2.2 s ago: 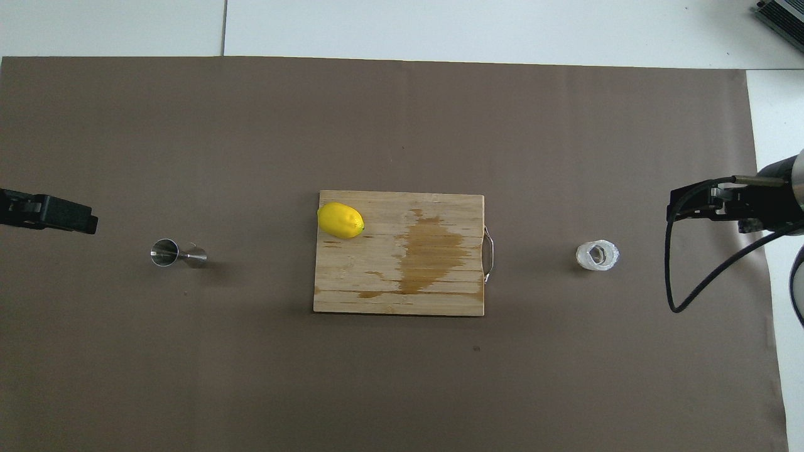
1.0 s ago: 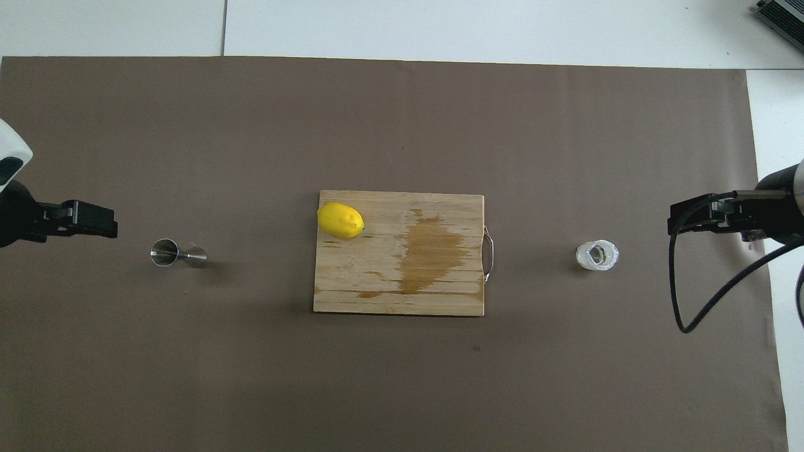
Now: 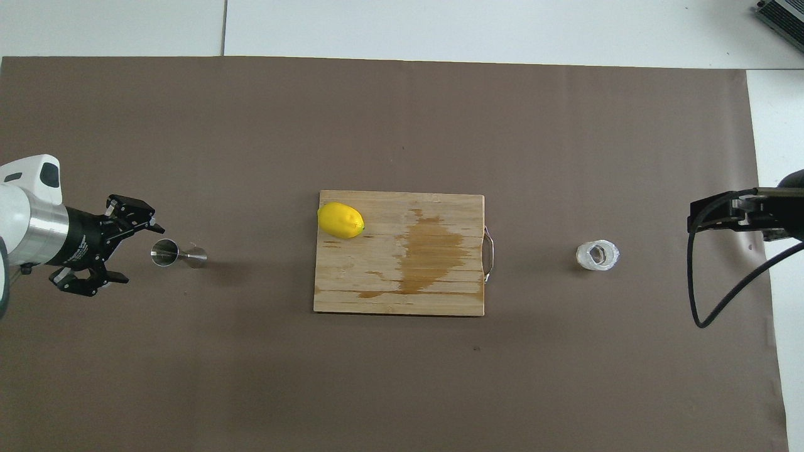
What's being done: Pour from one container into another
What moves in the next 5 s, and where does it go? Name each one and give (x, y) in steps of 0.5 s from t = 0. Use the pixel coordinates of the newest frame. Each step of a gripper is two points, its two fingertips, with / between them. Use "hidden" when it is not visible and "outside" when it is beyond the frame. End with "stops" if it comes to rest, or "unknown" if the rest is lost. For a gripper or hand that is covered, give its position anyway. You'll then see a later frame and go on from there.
robot's left gripper: (155, 229)/(122, 275) (163, 220)/(141, 267) (171, 226)/(152, 272) (180, 227)/(162, 273) (183, 229)/(165, 275) (182, 229)/(166, 273) (183, 233)/(169, 269) (183, 235)/(170, 267) (182, 237)/(171, 265) stops

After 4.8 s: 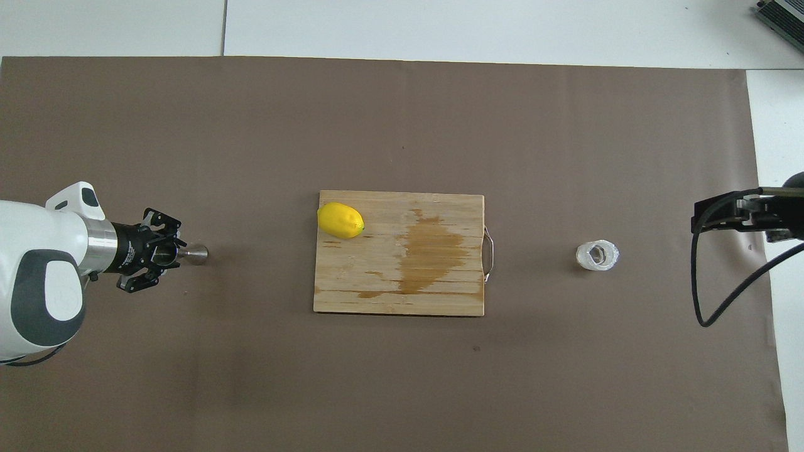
steel jigger: (180, 254) (180, 252) (191, 239) (228, 224) (293, 228) (362, 246) hidden hidden hidden hidden hidden
robot's left gripper: (181, 241)/(174, 261) (181, 242)/(174, 259) (171, 225)/(162, 243) (214, 208)/(207, 228) (300, 206)/(294, 227) (375, 226)/(370, 246) (425, 232)/(421, 250) (435, 229)/(432, 248) stops

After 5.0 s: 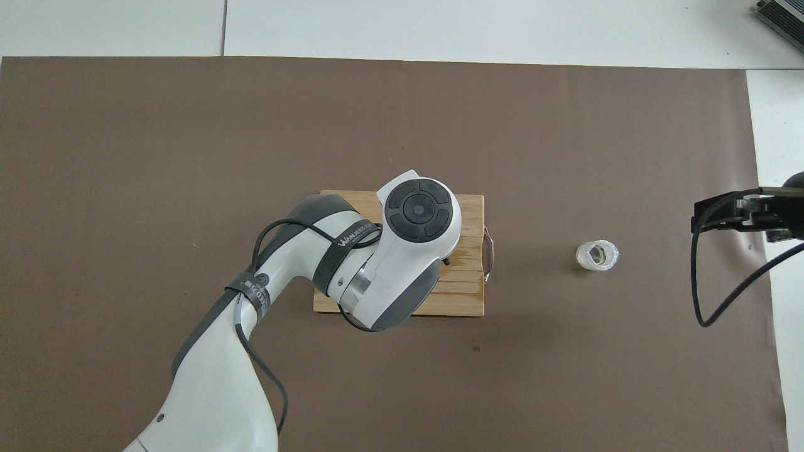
robot's left gripper: (435, 235)/(431, 254) (436, 227)/(429, 262) (428, 219)/(417, 266) (392, 203)/(373, 255) (325, 180)/(291, 227) (239, 182)/(190, 219) (168, 202)/(106, 219) (120, 209)/(53, 209) (89, 218)/(15, 216) (86, 226)/(12, 224) (93, 224)/(19, 223)
robot's right gripper: (768, 233)/(696, 225) (768, 233)/(696, 225) (768, 233)/(696, 225) (767, 231)/(696, 227) (746, 220)/(684, 239) (699, 217)/(663, 260) (644, 228)/(635, 277) (617, 236)/(619, 283) (614, 229)/(617, 274) (602, 234)/(605, 278) (594, 236)/(598, 279)

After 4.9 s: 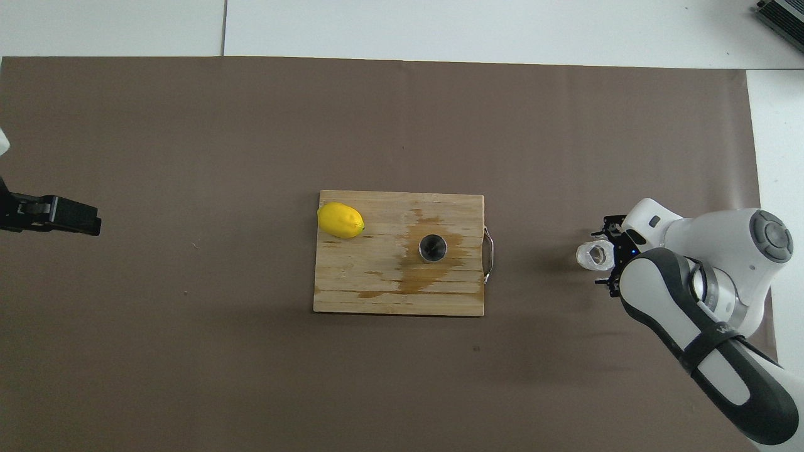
small clear glass: (597, 255) (597, 255) (595, 256) (593, 255) (579, 239) (547, 226) (510, 218) (485, 218) hidden hidden (472, 221)
robot's right gripper: (595, 236)/(598, 278) (590, 237)/(594, 279) (589, 241)/(592, 273) (587, 243)/(588, 267) (574, 226)/(574, 250) (541, 215)/(540, 241) (505, 207)/(504, 236) (476, 202)/(476, 231) (466, 205)/(470, 233) (472, 206)/(478, 234) (469, 205)/(477, 232)

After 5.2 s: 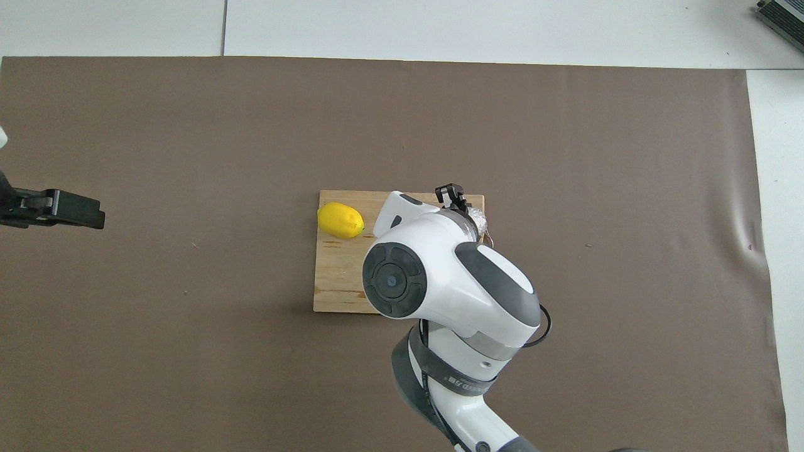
small clear glass: (471, 222) (470, 225) (470, 225) (469, 225) (466, 228) (461, 235) stops
robot's right gripper: (465, 207)/(473, 234) (465, 208)/(473, 235) (464, 209)/(472, 235) (466, 206)/(473, 233) (466, 206)/(473, 232) (457, 215)/(467, 239) (460, 217)/(472, 240) (457, 223)/(469, 246) (459, 221)/(471, 244) stops

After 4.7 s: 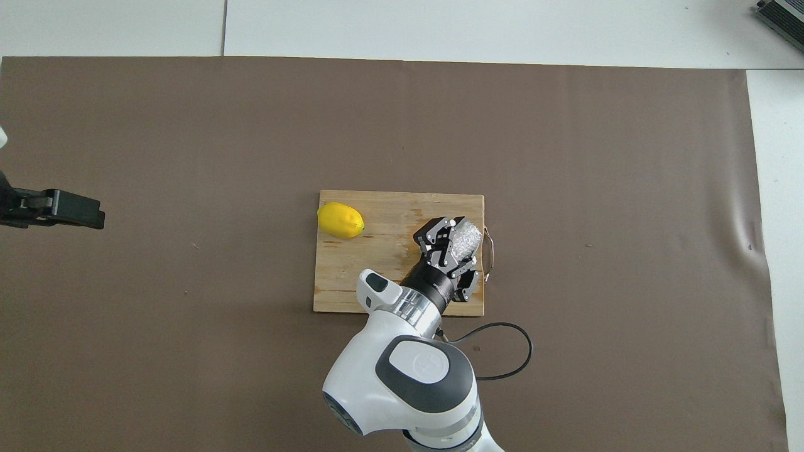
small clear glass: (462, 240) (461, 240) (460, 238) (456, 237) (453, 237) (455, 237) (459, 236) (467, 231) (490, 219) (533, 210) (563, 217)
robot's right gripper: (460, 217)/(473, 239) (459, 217)/(472, 239) (458, 216)/(471, 238) (450, 214)/(466, 235) (447, 213)/(464, 233) (448, 214)/(466, 233) (453, 211)/(470, 231) (461, 208)/(475, 230) (480, 198)/(487, 223) (533, 191)/(531, 219) (565, 201)/(560, 228)

